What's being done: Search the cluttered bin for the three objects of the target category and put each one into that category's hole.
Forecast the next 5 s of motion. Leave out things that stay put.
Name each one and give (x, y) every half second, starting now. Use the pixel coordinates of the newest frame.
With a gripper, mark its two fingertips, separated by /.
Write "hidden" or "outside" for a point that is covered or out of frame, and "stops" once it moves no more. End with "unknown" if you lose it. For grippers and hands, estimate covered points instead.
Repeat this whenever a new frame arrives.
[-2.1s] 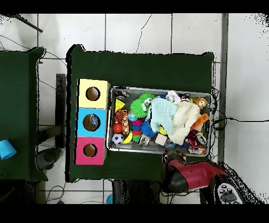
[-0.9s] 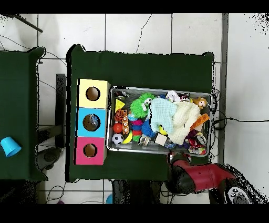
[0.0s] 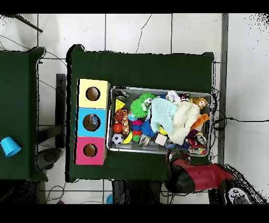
gripper: (174, 149)/(181, 150) (171, 147)/(179, 148) (168, 145)/(176, 146) (168, 145)/(176, 146) (168, 145)/(176, 146) (168, 145)/(176, 146) (168, 145)/(176, 146) (169, 145)/(177, 146) (173, 145)/(181, 147) (171, 144)/(178, 145) (166, 142)/(174, 143)

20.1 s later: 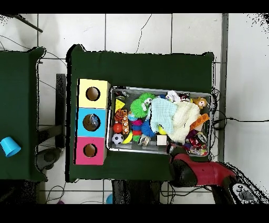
gripper: (173, 140)/(180, 142) (175, 141)/(180, 142) (183, 139)/(183, 139) (184, 137)/(184, 137) (180, 136)/(188, 138) (180, 136)/(188, 138) (180, 134)/(188, 136) (183, 133)/(191, 135) (182, 128)/(190, 131) (178, 126)/(186, 129) (168, 129)/(176, 131)

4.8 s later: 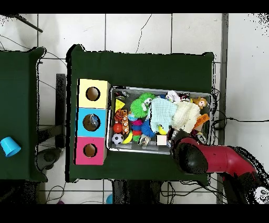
gripper: (174, 126)/(182, 129) (166, 131)/(174, 132) (177, 135)/(185, 137) (181, 136)/(188, 138) (169, 137)/(176, 138) (168, 139)/(175, 140) (172, 140)/(173, 140) (174, 140)/(174, 140) (180, 139)/(180, 139) (185, 140)/(185, 140) (183, 137)/(183, 137)

